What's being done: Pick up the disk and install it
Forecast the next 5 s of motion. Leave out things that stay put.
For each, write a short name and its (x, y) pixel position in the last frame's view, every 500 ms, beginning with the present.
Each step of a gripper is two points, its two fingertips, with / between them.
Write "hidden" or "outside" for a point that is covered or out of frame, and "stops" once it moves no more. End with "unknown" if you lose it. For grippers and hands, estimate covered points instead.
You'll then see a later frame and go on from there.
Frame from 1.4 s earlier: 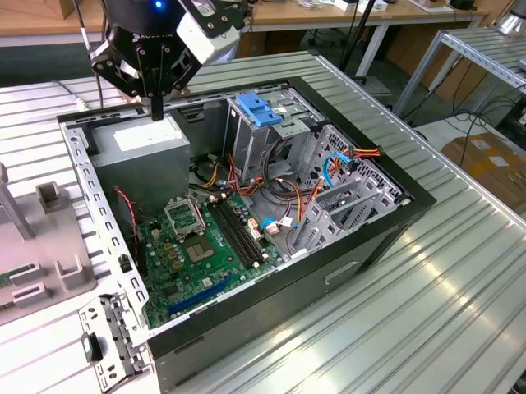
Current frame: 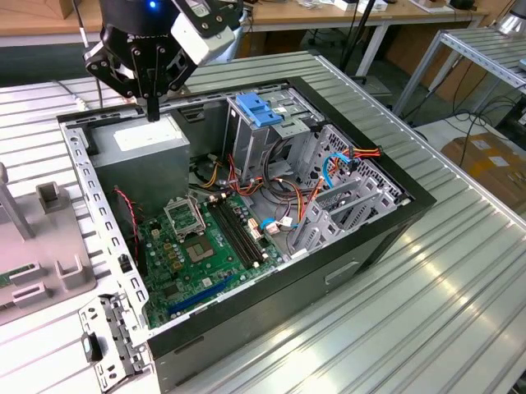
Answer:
gripper: (154, 120)/(154, 120) (152, 120)/(151, 120) (150, 120)/(150, 120) (148, 121)/(148, 121) (147, 121)/(147, 121) (146, 121)/(146, 121) (145, 122)/(144, 122) (144, 122)/(143, 122) (142, 122)/(141, 122) (139, 123)/(139, 123) (137, 123)/(137, 123)

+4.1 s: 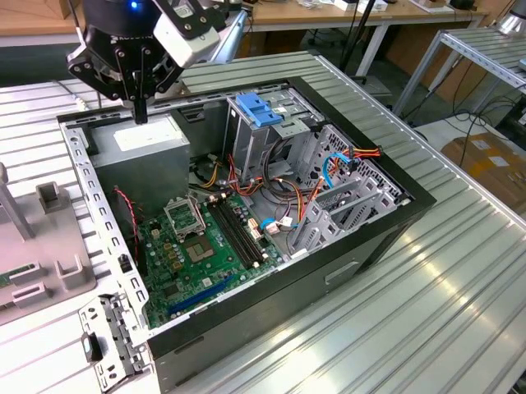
gripper: (141, 122)/(141, 122) (139, 123)/(138, 123) (137, 123)/(136, 123) (135, 123)/(135, 124) (133, 124)/(133, 124) (130, 125)/(129, 125) (126, 125)/(126, 126) (122, 126)/(122, 126) (119, 127)/(118, 127) (116, 128)/(115, 128) (112, 128)/(112, 128)

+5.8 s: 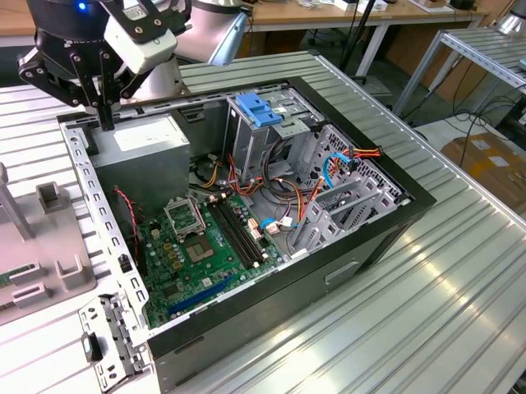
gripper: (108, 129)/(107, 130) (104, 130)/(103, 130) (100, 131)/(100, 131) (97, 132)/(97, 132) (93, 133)/(92, 133) (89, 133)/(88, 134) (85, 134)/(84, 134) (82, 135)/(82, 135) (79, 135)/(78, 136) (75, 136)/(74, 136) (71, 137)/(71, 137)

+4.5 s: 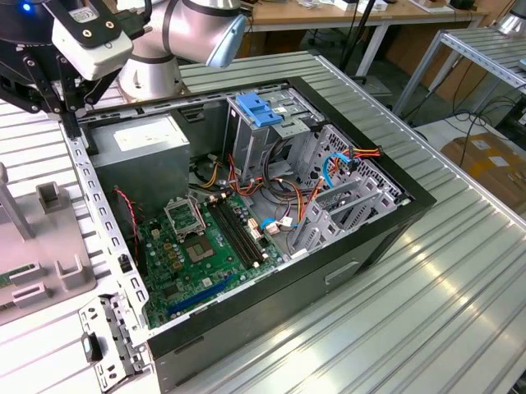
gripper: (75, 136)/(74, 136) (71, 137)/(71, 137) (67, 138)/(66, 138) (63, 139)/(62, 139) (59, 140)/(59, 140) (56, 141)/(55, 141) (52, 141)/(51, 141) (48, 142)/(47, 142) (43, 143)/(43, 143) (39, 144)/(38, 144) (34, 145)/(34, 145)

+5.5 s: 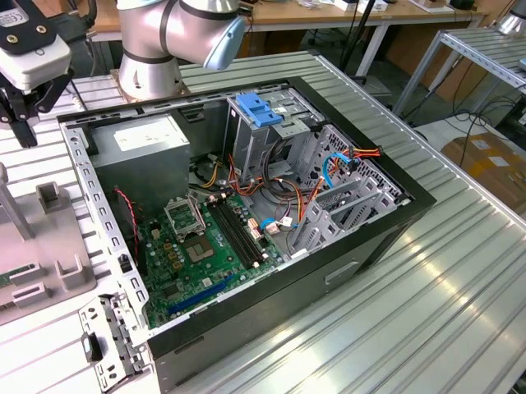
gripper: (31, 146)/(30, 146) (26, 147)/(26, 147) (23, 148)/(22, 148) (19, 149)/(19, 149) (15, 150)/(14, 150) (12, 151)/(11, 151) (7, 152)/(7, 152) (3, 153)/(3, 153) outside outside outside

